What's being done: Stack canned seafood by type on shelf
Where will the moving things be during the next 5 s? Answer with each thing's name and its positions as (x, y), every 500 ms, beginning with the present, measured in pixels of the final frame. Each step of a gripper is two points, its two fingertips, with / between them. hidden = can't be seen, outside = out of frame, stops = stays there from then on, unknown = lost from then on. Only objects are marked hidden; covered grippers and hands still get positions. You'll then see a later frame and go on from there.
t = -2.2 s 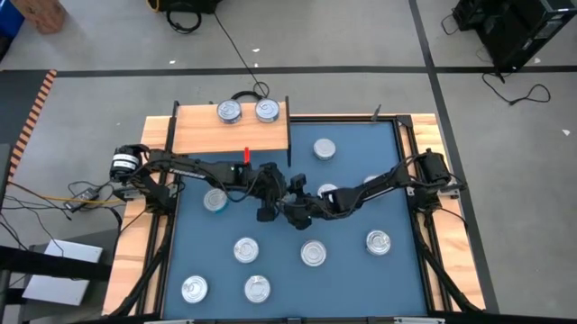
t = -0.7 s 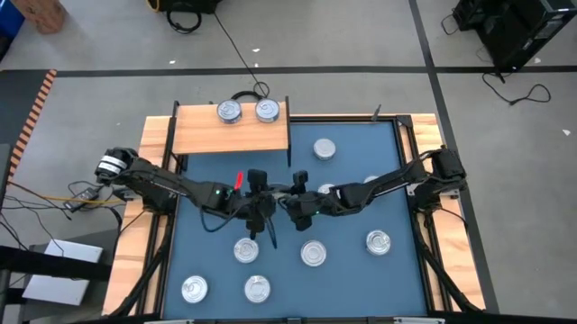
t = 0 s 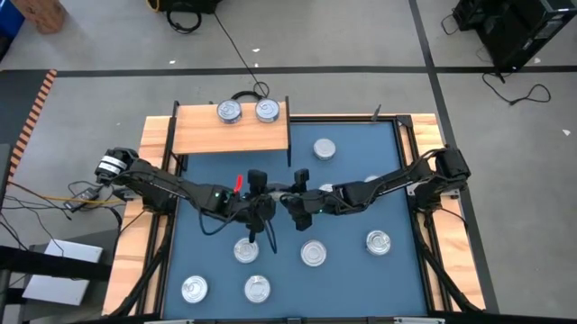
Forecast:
silver can with yellow-green label: (276, 193) (251, 166) (232, 145) hidden (198, 110) hidden hidden hidden hidden (197, 111) (197, 111)
robot's left gripper: (275, 188)/(274, 197) (263, 169)/(263, 177) (223, 142)/(226, 150) (194, 123)/(198, 131) (196, 109)/(201, 117) (199, 111)/(204, 118) (196, 111)/(203, 123) (193, 109)/(200, 119) (207, 118)/(210, 123) (241, 143)/(241, 143) (259, 176)/(259, 176)
robot's right gripper: (281, 201)/(281, 192) (282, 207)/(282, 195) (284, 205)/(284, 198) (284, 201)/(284, 199) (284, 200)/(284, 199) (284, 200)/(284, 199) (285, 200)/(285, 199) (285, 201)/(285, 199) (282, 205)/(282, 203) (276, 202)/(276, 202) (291, 198)/(291, 198)

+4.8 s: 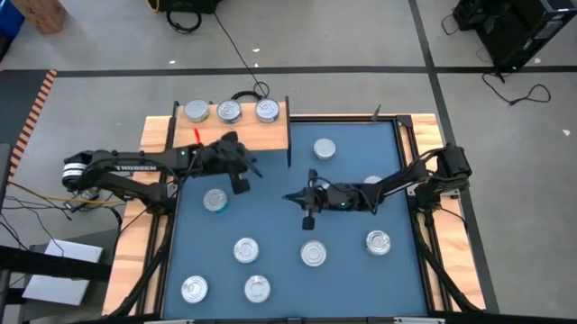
silver can with teal label: (328, 193) (328, 193) (328, 193) (328, 193) hidden (328, 193) (328, 191) (318, 198) (306, 208) (301, 212) (303, 206)
robot's left gripper: (257, 161)/(257, 161) (265, 197)/(265, 198) (268, 196)/(268, 196) (268, 191)/(268, 191) (268, 193)/(268, 193) stops
robot's right gripper: (284, 197)/(284, 197) (291, 203)/(291, 201) (292, 201)/(292, 201) (298, 199)/(298, 199) (324, 206)/(325, 200) (326, 206)/(326, 197) (328, 204)/(328, 198) (323, 205)/(323, 205) (302, 216)/(302, 216) (303, 216)/(303, 216) (304, 208)/(304, 208)

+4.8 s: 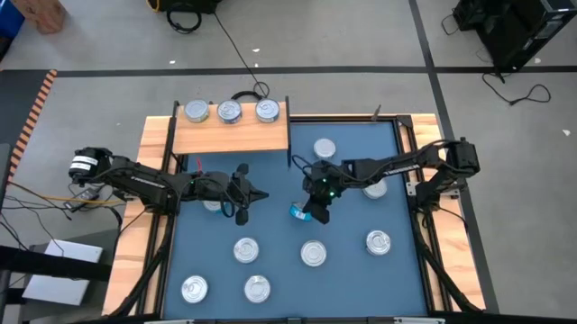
silver can with teal label: (302, 211) (304, 199) (311, 193) (311, 193) (311, 193) (309, 196) (303, 204) (299, 213) (297, 220) stops
robot's left gripper: (268, 196)/(268, 196) (268, 196)/(268, 196) (268, 196)/(268, 196) (268, 196)/(268, 196) (268, 196)/(268, 196) (268, 197)/(268, 197) (268, 198)/(268, 198) (271, 200)/(271, 200) (283, 198)/(283, 198) (287, 206)/(287, 206) (285, 200)/(285, 200)
robot's right gripper: (303, 212)/(303, 212) (305, 203)/(305, 202) (308, 203)/(308, 200) (313, 207)/(312, 200) (318, 204)/(317, 198) (318, 201)/(317, 199) (309, 205)/(309, 205) (298, 219)/(298, 219) (297, 224)/(297, 224) (295, 214)/(295, 214) (295, 211)/(295, 205)

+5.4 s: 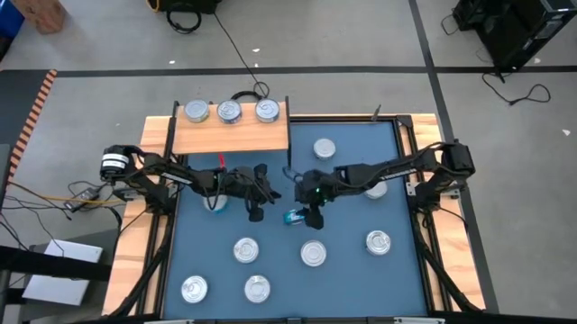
silver can with teal label: (295, 217) (295, 217) (294, 216) (288, 214) (264, 165) (263, 118) (257, 111) (262, 103) (252, 100) (256, 103) hidden
robot's left gripper: (281, 197)/(281, 197) (280, 197)/(280, 197) (278, 198)/(278, 198) (268, 197)/(268, 198) (259, 196)/(259, 196) stops
robot's right gripper: (296, 217)/(295, 204) (299, 224)/(296, 207) (299, 224)/(296, 209) (292, 219)/(290, 211) (269, 170)/(268, 162) (268, 126)/(266, 119) (261, 116)/(259, 109) (266, 107)/(266, 99) (255, 104)/(255, 96) (261, 107)/(261, 99) (264, 108)/(264, 100)

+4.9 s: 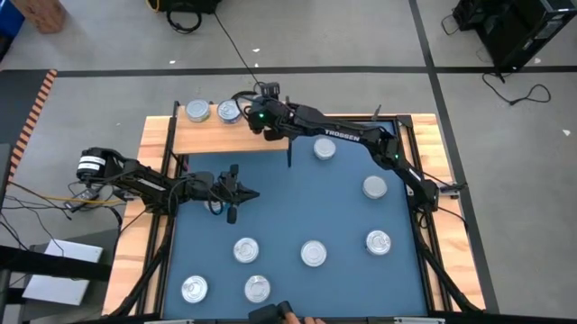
robot's left gripper: (260, 195)/(260, 195) (260, 195)/(260, 196) (260, 196)/(260, 196) (260, 196)/(260, 196) (259, 197)/(259, 197) (259, 197)/(259, 197) (259, 196)/(259, 196) (259, 196)/(259, 196) (259, 196)/(259, 196) (259, 196)/(259, 197) (257, 213)/(257, 213)
robot's right gripper: (264, 108)/(263, 100) (266, 107)/(266, 99) (265, 113)/(264, 98) (266, 120)/(265, 104) (266, 120)/(266, 105) (266, 122)/(266, 107) (261, 131)/(261, 126) (240, 150)/(240, 149) (236, 166)/(236, 166) (268, 173)/(268, 173) (293, 182)/(293, 182)

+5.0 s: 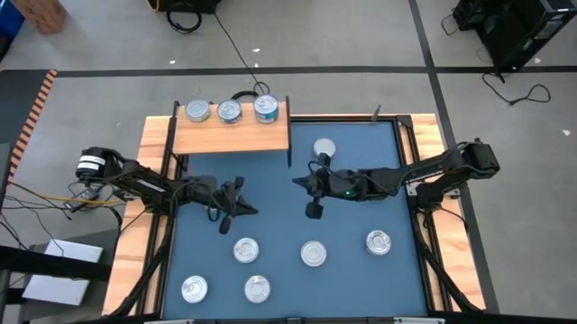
silver pull-tab can: (194, 289) (194, 289) (194, 289) (194, 289) (194, 289) (195, 290) (198, 291) (205, 279) (208, 272) (209, 269) (214, 260)
robot's left gripper: (257, 213)/(257, 213) (251, 228)/(251, 228) (223, 248)/(223, 248) (207, 265)/(207, 265) (201, 272)/(199, 276) (202, 274)/(201, 279) (201, 279)/(201, 279) (211, 259)/(211, 259) (211, 266)/(211, 266) (211, 265)/(211, 265) (222, 244)/(222, 244)
robot's right gripper: (293, 182)/(293, 182) (296, 191)/(296, 191) (297, 200)/(297, 200) stops

